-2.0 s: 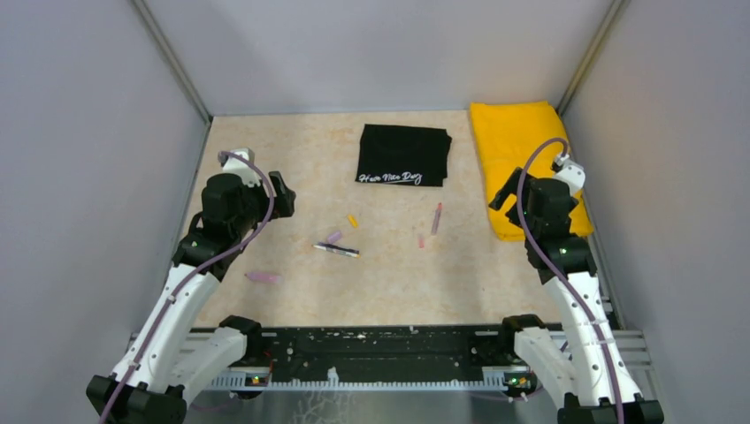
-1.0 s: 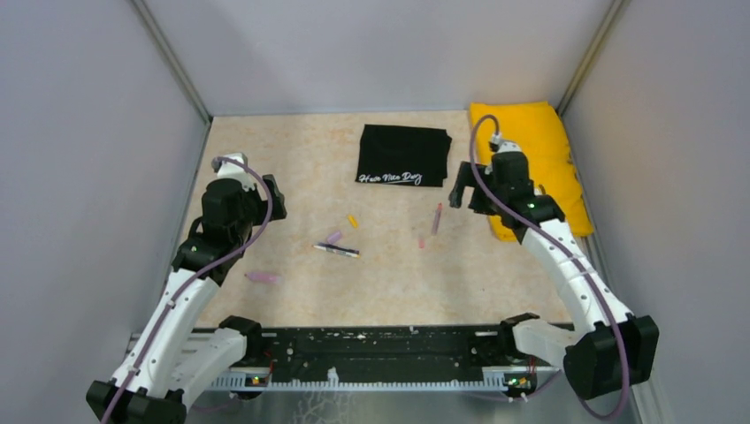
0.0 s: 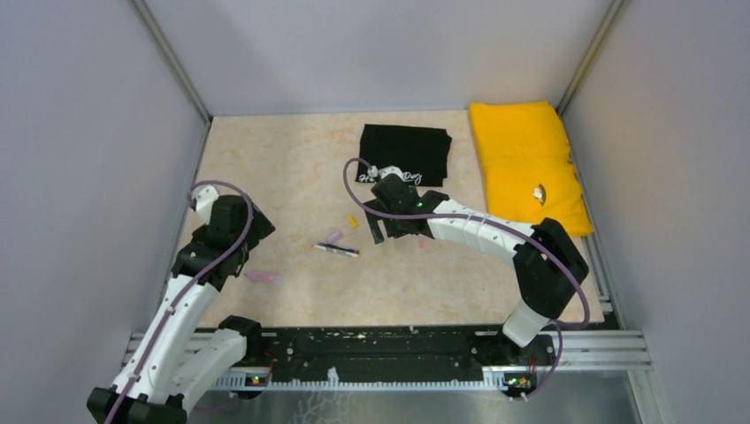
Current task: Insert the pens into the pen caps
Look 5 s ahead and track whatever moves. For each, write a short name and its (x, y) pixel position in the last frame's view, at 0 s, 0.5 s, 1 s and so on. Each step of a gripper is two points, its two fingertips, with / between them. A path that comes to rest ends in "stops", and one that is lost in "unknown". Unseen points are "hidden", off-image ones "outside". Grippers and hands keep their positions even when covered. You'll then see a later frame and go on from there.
pink highlighter: (262, 276) (262, 276) (262, 276) (263, 276) (264, 274) (292, 251) (322, 229) (335, 228) (336, 224) (347, 210) (354, 198)
robot's left gripper: (236, 244)/(264, 223) (254, 280)/(272, 257) (258, 286)/(271, 267) (256, 287)/(266, 270) (258, 282)/(262, 275) (281, 233)/(285, 228) (331, 232)/(335, 230) (336, 228)/(340, 226) (333, 229)/(344, 223) (323, 199)/(338, 207) (342, 195)/(344, 207)
robot's right gripper: (377, 234)/(406, 223) (389, 232)/(420, 226) (390, 235)/(421, 229) (391, 236)/(422, 230) (393, 234)/(424, 228) (381, 237)/(410, 234) (344, 239)/(365, 236) (332, 241)/(347, 238) (334, 241)/(336, 240) (356, 214)/(357, 214) (348, 216)/(348, 214)

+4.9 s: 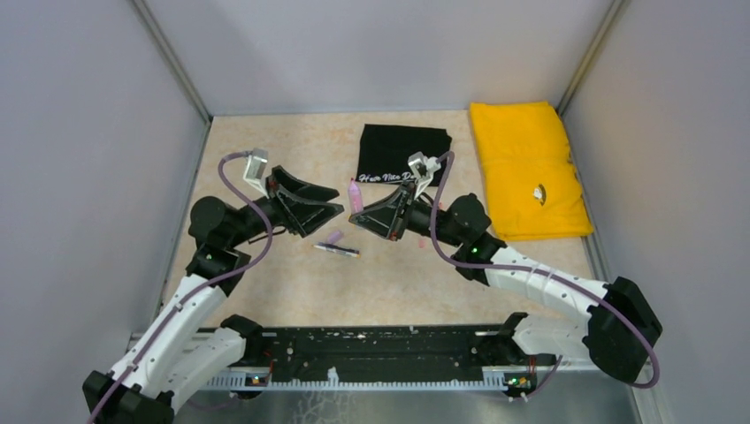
pink highlighter: (355, 198) (348, 198) (346, 197) (346, 200) (345, 200) (344, 198) (342, 197) (337, 196) (307, 204) (267, 212) (255, 215)
robot's left gripper: (338, 192)/(343, 206) (345, 198)/(345, 206) (349, 201)/(349, 201) (349, 203)/(349, 203) (348, 199)/(349, 204) (349, 201)/(350, 208) (352, 205)/(352, 207) (345, 198)/(347, 200) (311, 207)/(314, 208) (271, 213)/(275, 213) (260, 217)/(264, 217)
robot's right gripper: (350, 214)/(351, 213) (343, 217)/(343, 215) (339, 216)/(340, 214) (340, 223)/(342, 216) (343, 222)/(344, 220) (342, 221)/(342, 219) (341, 220)/(341, 218) (357, 222)/(365, 212) (373, 226)/(389, 219) (340, 227)/(355, 216) (318, 237)/(331, 223)

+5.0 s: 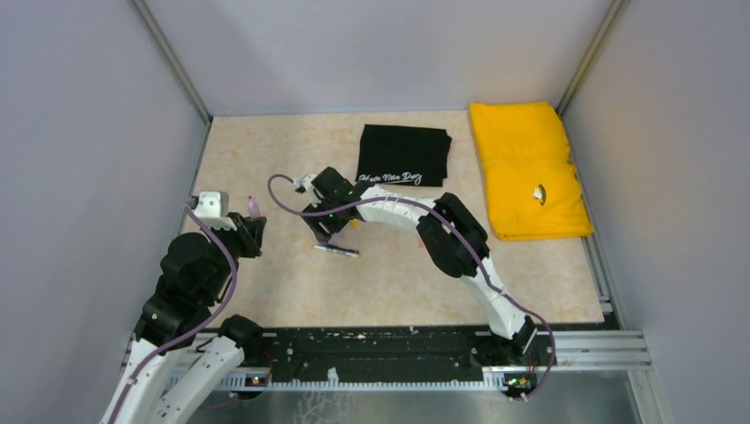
lilac highlighter cap: (334, 237) (335, 237) (341, 237) hidden hidden hidden hidden (390, 246) hidden hidden hidden
robot's right gripper: (319, 239)/(332, 225) (327, 237)/(339, 225) (337, 237)/(348, 228) (338, 239)/(349, 232) (375, 235)/(388, 230) (374, 244)/(397, 237) (379, 252)/(394, 234) (378, 249)/(385, 232) (377, 255)/(386, 237) (384, 261)/(396, 244) (389, 263)/(404, 248)

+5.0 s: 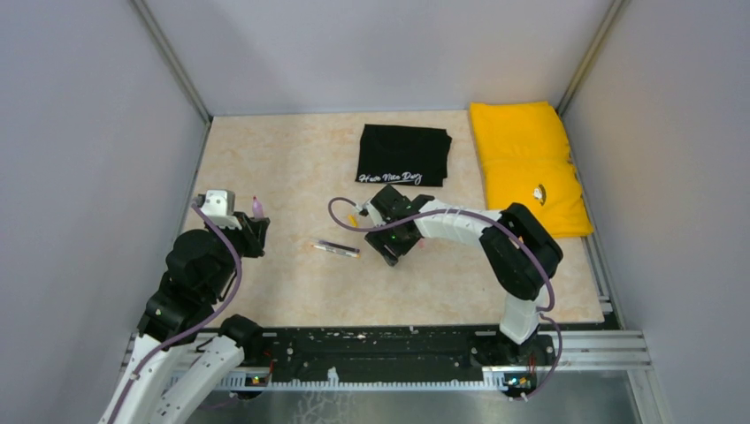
pink highlighter: (259, 214) (259, 214) (260, 215) (262, 215) (284, 216) (331, 218) (372, 205) (396, 182) (400, 191) stops
lilac highlighter cap: hidden (391, 248) (391, 248) (391, 248) (393, 249) hidden (414, 188) (424, 171) (413, 168) (404, 170) (402, 171)
robot's left gripper: (263, 218)/(267, 218) (263, 218)/(267, 218) (263, 218)/(267, 218) (263, 218)/(267, 218) (288, 222)/(292, 223) (339, 226)/(342, 228) (375, 207)/(377, 210) (400, 190)/(402, 193) (405, 200)/(407, 204) (400, 195)/(402, 199) (399, 195)/(401, 198)
robot's right gripper: (389, 262)/(404, 247) (379, 249)/(391, 236) (383, 249)/(395, 239) (384, 247)/(392, 241) (389, 234)/(395, 230) (399, 191)/(405, 192) (416, 180)/(420, 182) (444, 153)/(448, 156) (418, 150)/(424, 153) (406, 157)/(412, 159) (406, 157)/(412, 159)

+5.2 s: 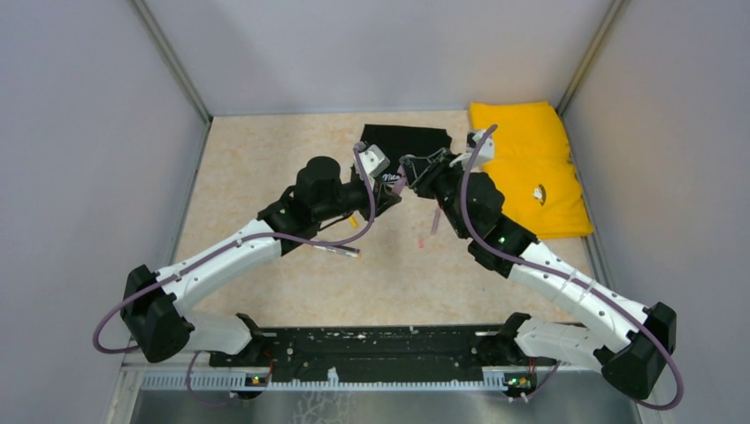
pink highlighter: (397, 189) (396, 189) (393, 189) (387, 196) (379, 208) (380, 204) (384, 197) (382, 191) (364, 190) hidden (279, 217)
lilac highlighter cap: (402, 171) (400, 172) (397, 176) (390, 185) (381, 200) (383, 194) (388, 185) (387, 177) (369, 177) hidden hidden
robot's left gripper: (399, 195)/(401, 198) (397, 195)/(400, 198) (396, 194)/(399, 197) (391, 197)/(394, 199) (380, 209)/(383, 211) (376, 228)/(379, 231) (378, 239)/(381, 242) (390, 195)/(392, 198) (336, 195)/(340, 196) (291, 219)/(295, 220) (274, 219)/(278, 220)
robot's right gripper: (404, 157)/(410, 159) (402, 159)/(408, 160) (400, 164)/(407, 165) (391, 172)/(397, 172) (380, 188)/(386, 187) (377, 211)/(383, 212) (382, 221)/(388, 222) (402, 179)/(421, 179) (409, 202)/(431, 199) (406, 257)/(424, 251) (403, 265)/(421, 258)

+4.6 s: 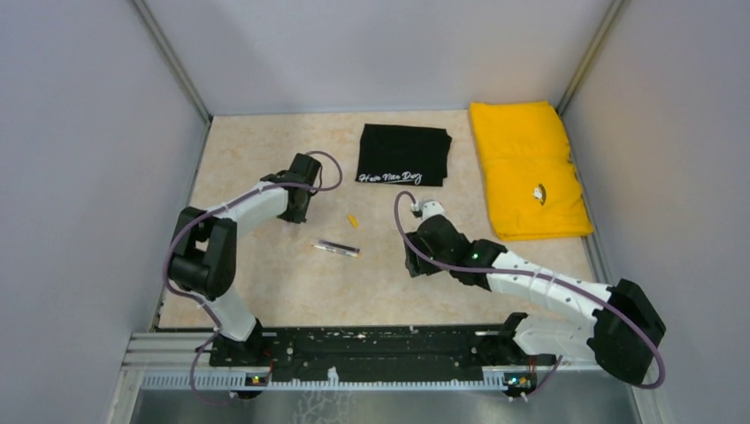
robot's left gripper: (286, 219)/(290, 220) (273, 218)/(279, 220) (280, 213)/(295, 217) (283, 195)/(308, 197) (287, 188)/(311, 188) (263, 177)/(288, 174) (253, 178)/(279, 173) stops
robot's right gripper: (407, 263)/(425, 257) (403, 265)/(420, 259) (400, 261)/(419, 255) (383, 240)/(403, 233) (358, 237)/(370, 230) (346, 242)/(356, 235) (345, 241)/(353, 235) (344, 247)/(352, 240) (344, 246)/(351, 240) (347, 242)/(354, 237) (349, 240)/(355, 235)

